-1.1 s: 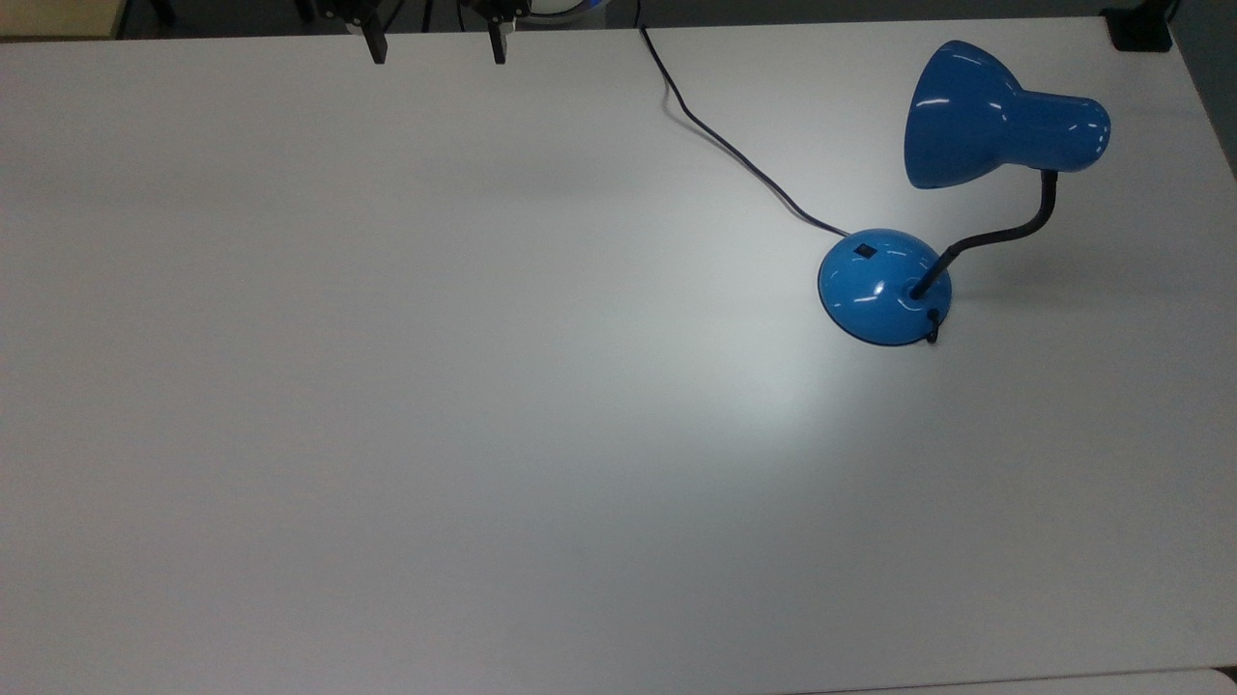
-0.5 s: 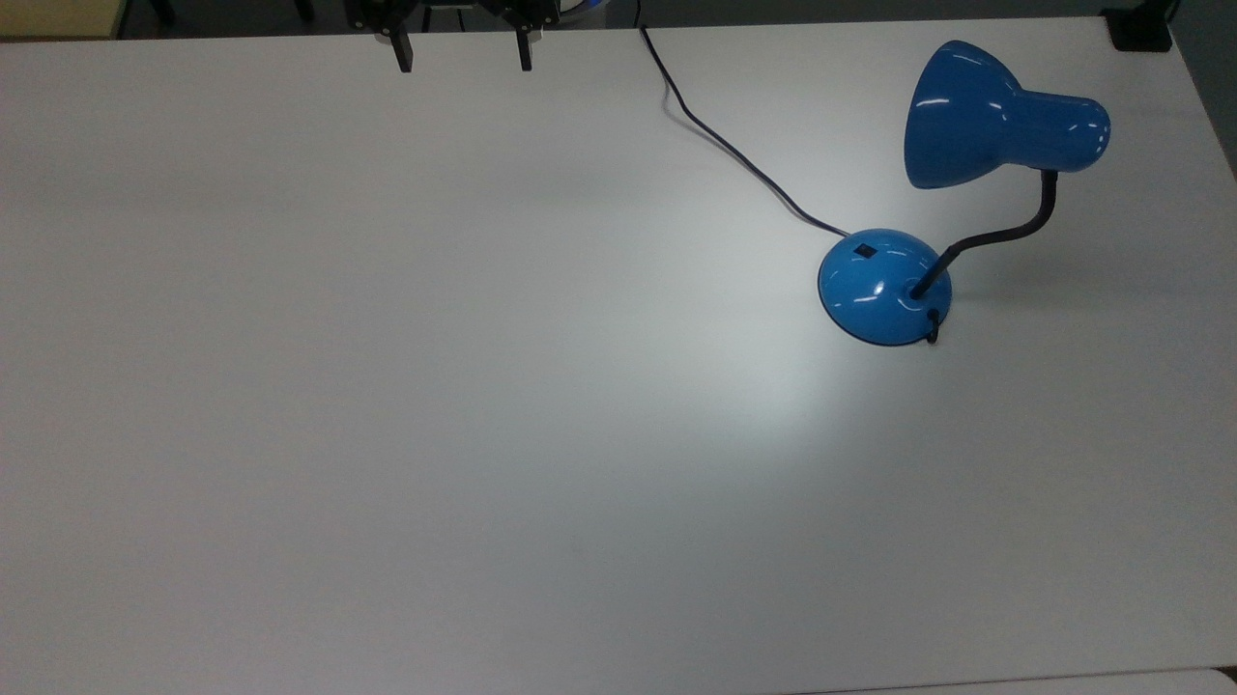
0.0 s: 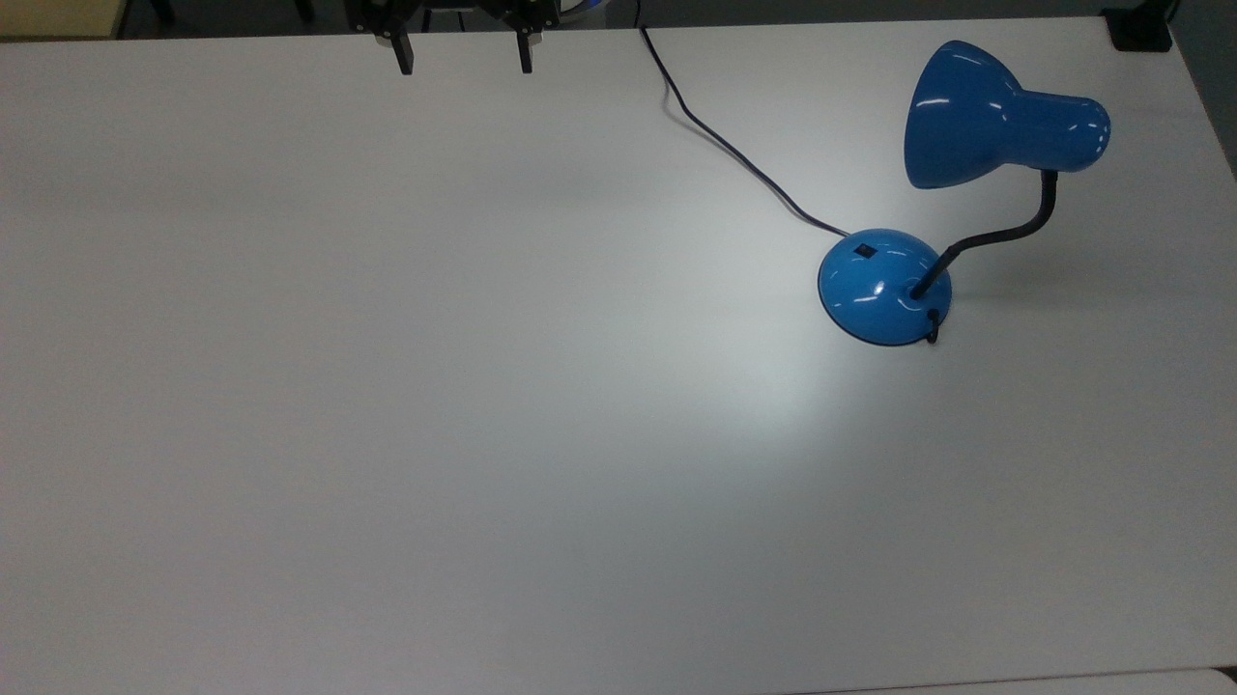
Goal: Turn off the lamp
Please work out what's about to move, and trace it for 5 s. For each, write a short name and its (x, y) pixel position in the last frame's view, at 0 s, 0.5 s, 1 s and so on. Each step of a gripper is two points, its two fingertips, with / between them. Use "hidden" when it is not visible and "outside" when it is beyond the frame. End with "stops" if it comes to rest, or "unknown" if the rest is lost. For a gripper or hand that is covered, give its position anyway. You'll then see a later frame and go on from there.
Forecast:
gripper: (415, 67)/(521, 67) (416, 65)/(522, 65) (433, 59)/(537, 53) (547, 64)/(639, 51) (684, 108)/(710, 108) (784, 166)/(785, 166) (846, 215)/(847, 215) (851, 243)/(852, 243) (859, 253)/(859, 253) stops

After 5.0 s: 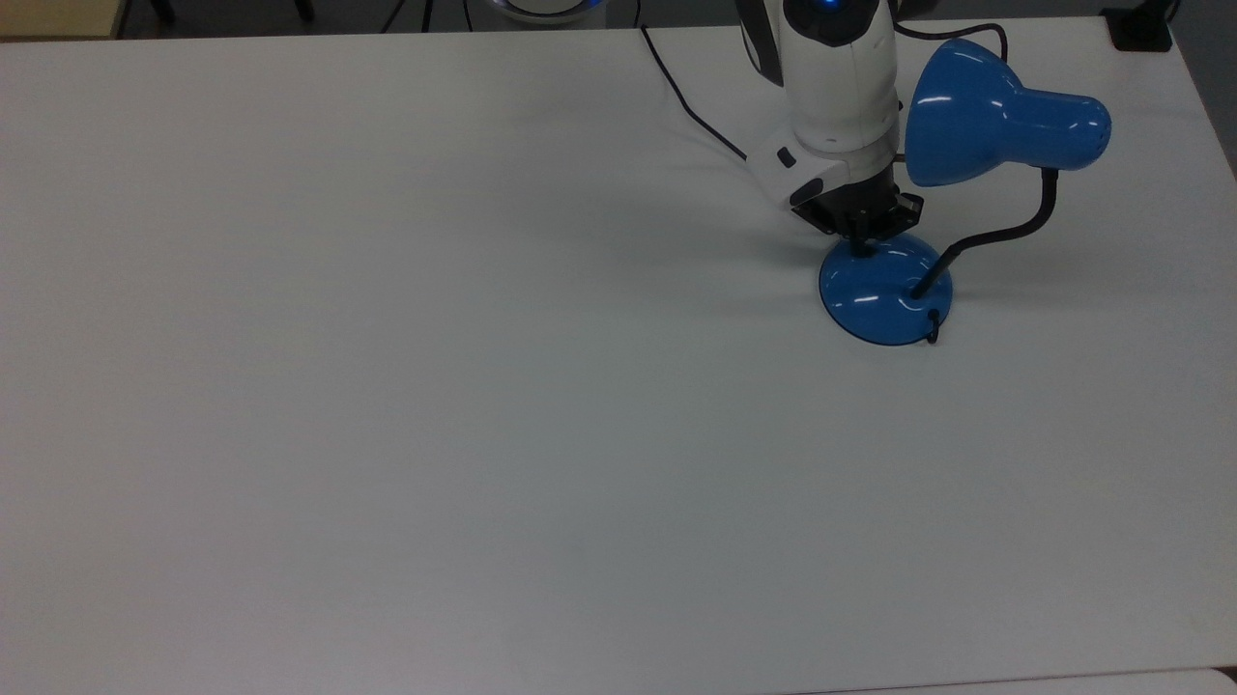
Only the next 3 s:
gripper: (866, 250)/(867, 250) (825, 249)/(826, 249) (749, 223)/(749, 223) (576, 119)/(613, 121) (434, 49)/(535, 46) (380, 36)/(486, 36) (364, 27)/(471, 29)

